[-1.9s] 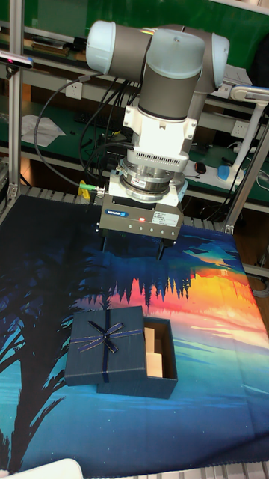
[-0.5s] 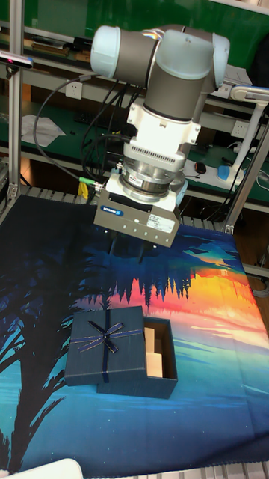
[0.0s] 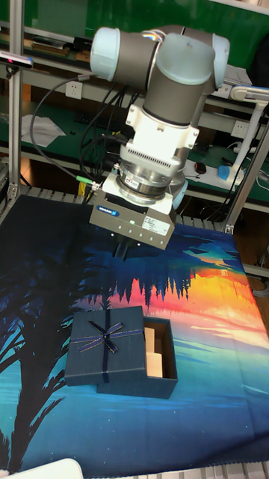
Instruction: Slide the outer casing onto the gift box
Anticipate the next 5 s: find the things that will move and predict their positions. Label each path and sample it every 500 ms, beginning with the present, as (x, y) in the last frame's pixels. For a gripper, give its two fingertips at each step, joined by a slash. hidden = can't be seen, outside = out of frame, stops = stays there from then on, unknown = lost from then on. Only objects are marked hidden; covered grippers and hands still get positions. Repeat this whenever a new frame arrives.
robot gripper: (115, 257)/(123, 260) (110, 257)/(117, 260) (106, 257)/(113, 259) (107, 256)/(115, 258) (109, 255)/(116, 257) (107, 254)/(114, 257) (104, 253)/(111, 256) (90, 258)/(97, 261) (67, 266)/(74, 269) (54, 272)/(59, 275) (52, 279)/(58, 281)

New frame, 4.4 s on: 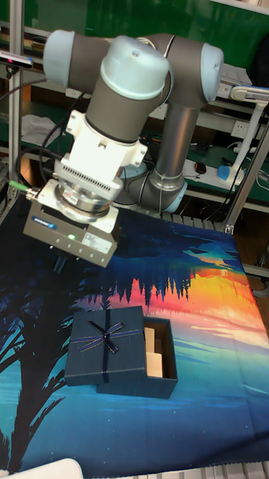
robot gripper: (54, 271)/(60, 274) (52, 277)/(58, 280) (51, 284)/(57, 286) (49, 290)/(55, 292) (42, 296)/(48, 298) (35, 302)/(42, 304) (38, 316)/(44, 319) (42, 333)/(49, 335) (45, 343)/(52, 344) (47, 351)/(53, 352) (50, 358)/(57, 359)

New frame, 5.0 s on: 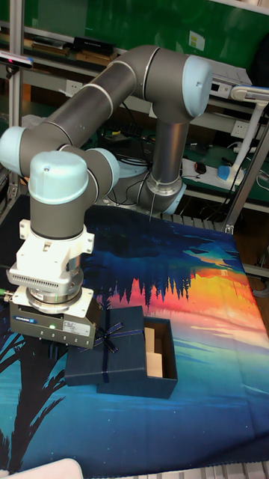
robot gripper: (50, 358)/(57, 359) (53, 359)/(60, 361) (56, 360)/(63, 362) (59, 361)/(66, 362) (61, 361)/(67, 362) (58, 362)/(65, 364) (54, 364)/(61, 365) (52, 365)/(59, 366) (56, 365)/(63, 367) (60, 366)/(66, 367) (66, 366)/(72, 367)

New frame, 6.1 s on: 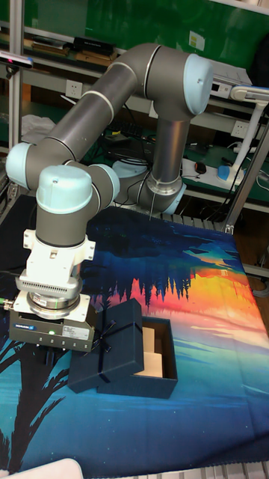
robot gripper: (46, 365)/(53, 366) (40, 361)/(47, 363) (34, 358)/(41, 360) (33, 358)/(40, 359) (37, 360)/(44, 362) (43, 362)/(49, 364) (50, 363)/(57, 364) (58, 363)/(65, 364) (62, 364)/(69, 365) (66, 364)/(73, 365) (71, 363)/(78, 364)

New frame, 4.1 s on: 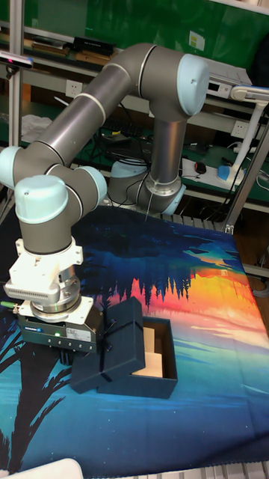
dark blue lid with ribbon bow: (108, 345) (110, 345) (112, 344) (113, 343) (114, 343) (118, 344) (118, 347) (119, 350) (121, 352) (128, 351) (134, 351)
dark blue gift box with wooden blocks: (137, 357) (137, 357) (137, 357) (137, 357) (138, 357) (141, 357) (143, 357) (144, 357) stops
robot gripper: (63, 364)/(69, 365) (67, 363)/(74, 365) (72, 363)/(79, 364) (77, 362)/(84, 363) (80, 361)/(87, 362) (90, 359)/(97, 361) (99, 359)/(106, 360) (108, 358)/(115, 359) (117, 357)/(124, 359) (129, 358)/(136, 360) (141, 359)/(148, 361)

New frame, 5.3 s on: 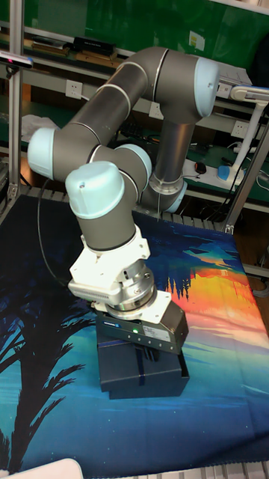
dark blue lid with ribbon bow: (138, 351) (132, 351) (128, 351) (120, 351) (111, 350) (105, 350) stops
robot gripper: (149, 359)/(156, 361) (142, 360)/(148, 362) (136, 361)/(142, 363) (130, 354)/(137, 356) (124, 347)/(131, 348) (122, 341)/(129, 342) (134, 339)/(141, 341) (105, 343)/(112, 345) (76, 346)/(83, 348) (60, 354)/(67, 356) (44, 362)/(50, 364)

